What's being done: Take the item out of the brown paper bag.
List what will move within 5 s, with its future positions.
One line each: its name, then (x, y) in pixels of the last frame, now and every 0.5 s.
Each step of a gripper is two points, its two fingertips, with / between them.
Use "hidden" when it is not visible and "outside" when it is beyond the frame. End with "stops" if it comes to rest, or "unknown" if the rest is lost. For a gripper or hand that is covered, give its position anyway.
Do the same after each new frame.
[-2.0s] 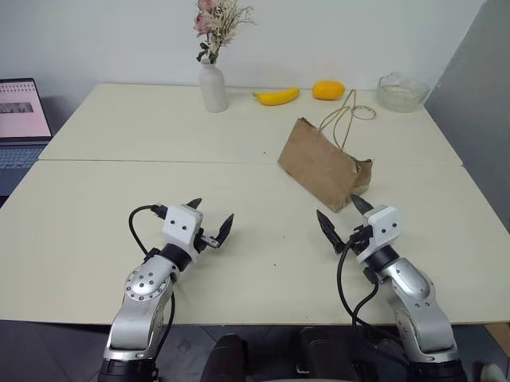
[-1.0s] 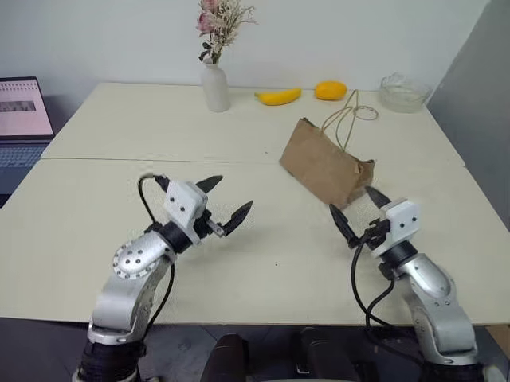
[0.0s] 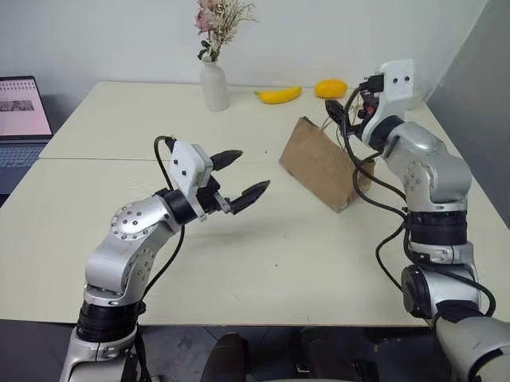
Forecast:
brown paper bag: (325, 162) (325, 162) (305, 160) (280, 156) (253, 158) (254, 169) (255, 170) (256, 171) (254, 171) (254, 170) (253, 167)
left gripper: (243, 152)/(270, 181) (244, 150)/(272, 180) (238, 160)/(267, 188) (232, 173)/(262, 199) (226, 183)/(257, 208) (226, 187)/(258, 211) (223, 189)/(256, 213) (219, 190)/(249, 216) (209, 205)/(236, 236) (203, 220)/(225, 256) (210, 209)/(229, 241)
right gripper: (359, 92)/(326, 100) (352, 95)/(326, 99) (316, 93)/(302, 97) (277, 89)/(270, 92) (241, 92)/(239, 95) (230, 113)/(229, 122) (247, 106)/(247, 137) (293, 115)/(286, 146) (291, 200)/(281, 223) (274, 204)/(263, 222) (286, 192)/(272, 210)

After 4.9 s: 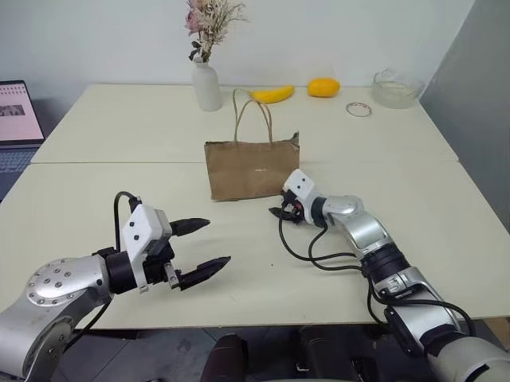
brown paper bag: (252, 167) (257, 167) (259, 167) (257, 175) (269, 213) (269, 213) (270, 213) (270, 213) (269, 207) (269, 205) (268, 201)
left gripper: (210, 221)/(231, 257) (209, 162)/(219, 179) (215, 116)/(217, 119) (235, 150)/(235, 153) (249, 212)/(250, 215) (259, 228)/(254, 242) (264, 240)/(257, 262) (285, 247)/(278, 269) (297, 219)/(297, 221) (292, 206)/(292, 208) (284, 177)/(284, 179)
right gripper: (282, 192)/(269, 209) (302, 193)/(286, 213) (322, 195)/(303, 216) (343, 205)/(324, 226) (354, 212)/(337, 236) (344, 234)/(331, 262) (337, 255)/(328, 284) (335, 256)/(325, 286) (301, 267)/(296, 300) (287, 271)/(282, 288) (271, 275)/(268, 278)

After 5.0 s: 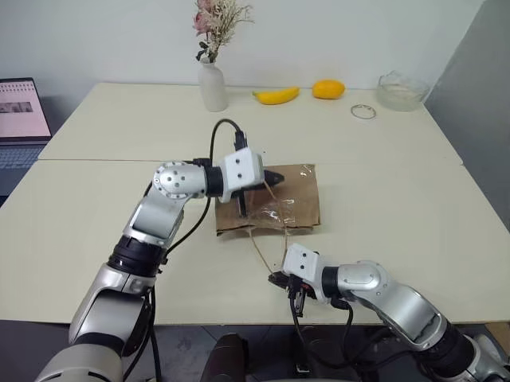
brown paper bag: (268, 201) (266, 192) (264, 186) (264, 182) (264, 189) (266, 194) (266, 197) (266, 198) (262, 203) (266, 200) (269, 191)
red ketchup bottle: hidden hidden (265, 192) (265, 190) (264, 192) (264, 194) (263, 196) (263, 200) (260, 199) (257, 197) (259, 155)
left gripper: (284, 177)/(284, 179) (280, 118)/(281, 121) (280, 73)/(282, 76) (289, 86)/(291, 89) (297, 96)/(298, 99) (298, 95)/(298, 99) (293, 94)/(294, 97) (292, 94)/(292, 97) (280, 96)/(281, 99) (269, 98)/(270, 101) (270, 98)/(270, 102)
right gripper: (271, 275)/(268, 278) (270, 270)/(268, 273) (270, 266)/(268, 269) (288, 244)/(280, 264) (314, 226)/(308, 247) (272, 199)/(262, 224) (262, 183)/(255, 218) (262, 187)/(260, 216) (262, 184)/(260, 216) (265, 179)/(261, 213) (271, 140)/(258, 184)

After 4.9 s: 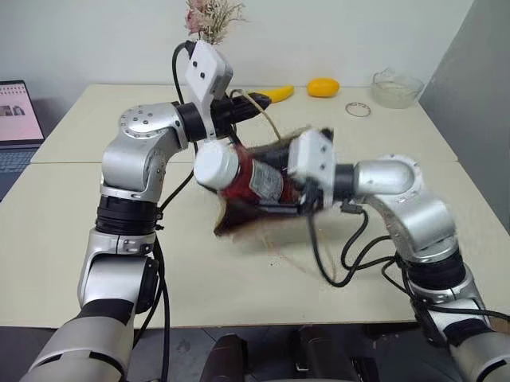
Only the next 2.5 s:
red ketchup bottle: (249, 176) (298, 70) (348, 143) (375, 187) stops
left gripper: (269, 98)/(270, 101) (271, 99)/(272, 103) (271, 100)/(272, 104) (266, 105)/(266, 109) (246, 114)/(253, 127) (223, 120)/(243, 143)
right gripper: (261, 158)/(253, 206) (312, 68)/(281, 95) (356, 136)/(337, 160) (378, 176)/(362, 205) (363, 174)/(341, 209) (347, 174)/(324, 207)

